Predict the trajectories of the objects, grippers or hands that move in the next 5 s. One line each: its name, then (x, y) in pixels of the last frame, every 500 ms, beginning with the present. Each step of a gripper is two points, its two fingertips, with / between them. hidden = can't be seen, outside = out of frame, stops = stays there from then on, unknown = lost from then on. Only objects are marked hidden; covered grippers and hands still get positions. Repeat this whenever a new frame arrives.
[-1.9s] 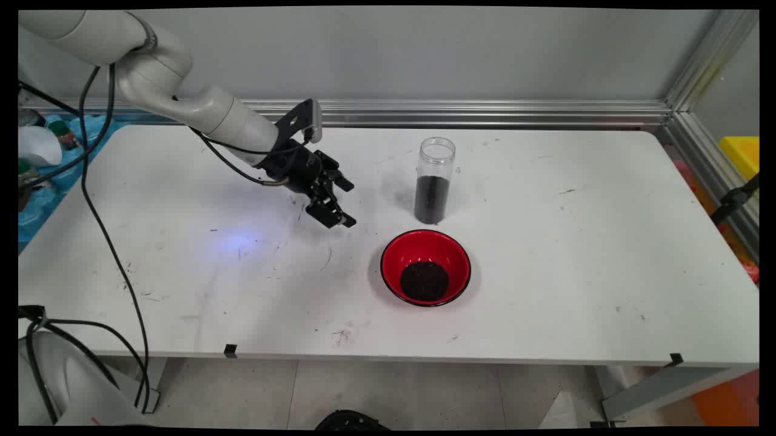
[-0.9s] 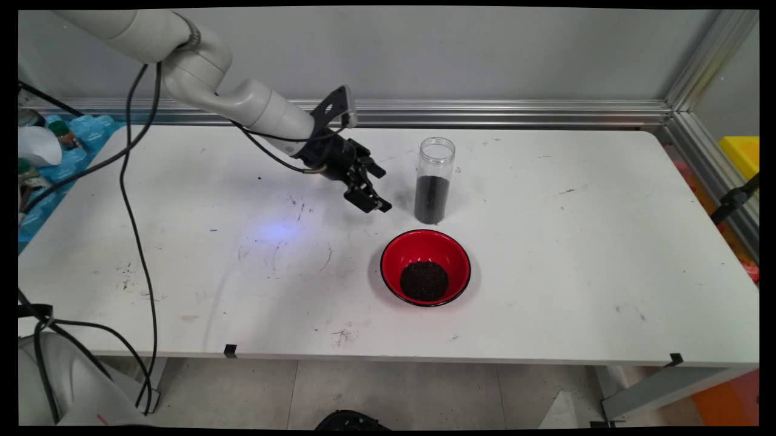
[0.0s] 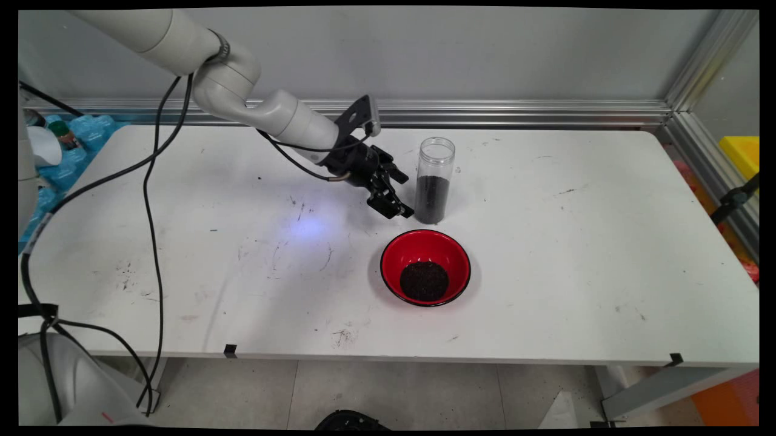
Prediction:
clear plastic bottle with dark granules: (433, 180) (433, 180) (433, 180) (433, 180) (433, 180) (434, 182) (436, 183) (435, 180) (437, 167) (439, 154) (437, 141)
black robot gripper: (411, 214)/(406, 180) (419, 217)/(414, 183) (427, 217)/(422, 183) (432, 218)/(427, 184) (436, 220)/(431, 186) (438, 219)/(435, 190) (438, 217)/(437, 194) (437, 214)/(436, 191) (440, 204)/(439, 180) (441, 192)/(441, 168) (435, 180)/(439, 155)

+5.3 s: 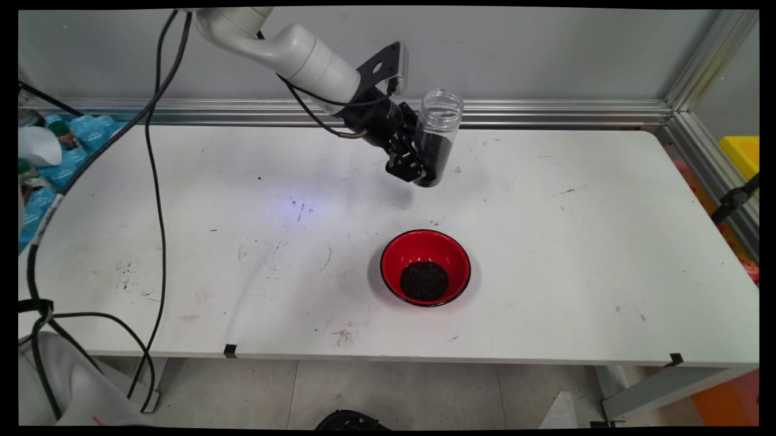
clear plastic bottle with dark granules: (435, 137) (430, 141) (423, 151) (418, 157) (417, 164) (419, 175) (421, 185) (429, 188) (438, 189) (446, 187) (455, 181)
black robot gripper: (430, 176)/(436, 150) (421, 181)/(432, 150) (414, 183)/(429, 150) (411, 185)/(429, 151) (412, 187)/(432, 155) (416, 191)/(439, 161) (420, 195)/(445, 167) (427, 194)/(454, 168) (436, 190)/(464, 167) (446, 185)/(472, 165) (459, 177)/(483, 158)

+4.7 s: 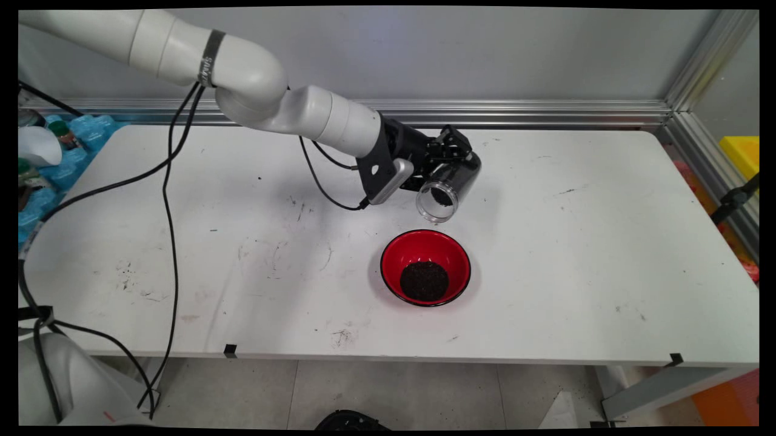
black robot gripper: (451, 183)/(475, 163) (465, 173)/(489, 154) (467, 176)/(491, 156) (466, 181)/(487, 162) (464, 187)/(483, 168) (469, 185)/(486, 168) (473, 184)/(490, 168) stops

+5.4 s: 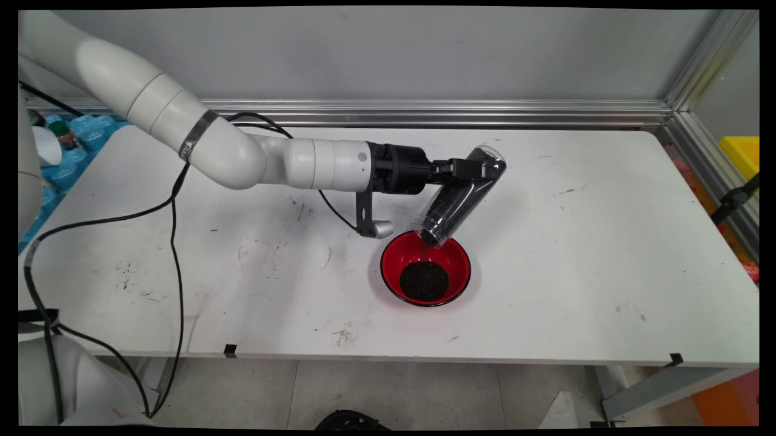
black robot gripper: (478, 182)/(495, 172) (479, 182)/(496, 174) (481, 183)/(498, 175) (485, 183)/(502, 176) (489, 183)/(506, 176) (492, 183)/(509, 177) (484, 188)/(501, 178) (476, 193)/(493, 180) (468, 198)/(487, 180) (462, 198)/(483, 175) (459, 198)/(481, 169)

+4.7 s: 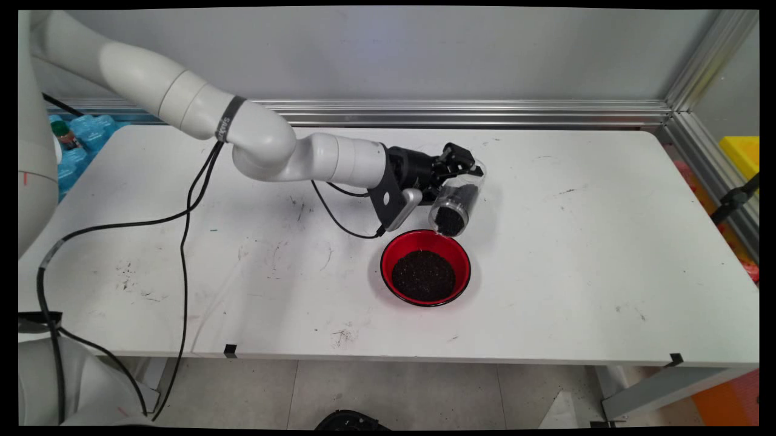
clear plastic bottle with dark granules: (458, 197) (458, 195) (464, 172) (469, 148) (474, 129) (479, 115) (483, 107) (480, 113) (468, 130) (457, 146) (450, 157)
black robot gripper: (461, 197)/(481, 172) (457, 199)/(480, 167) (462, 188)/(481, 154) (467, 177)/(482, 141) (472, 164)/(482, 130) (480, 154)/(480, 123) (486, 148)/(481, 122) (485, 155)/(476, 132) (471, 171)/(464, 148) (460, 183)/(455, 161) (454, 193)/(449, 171)

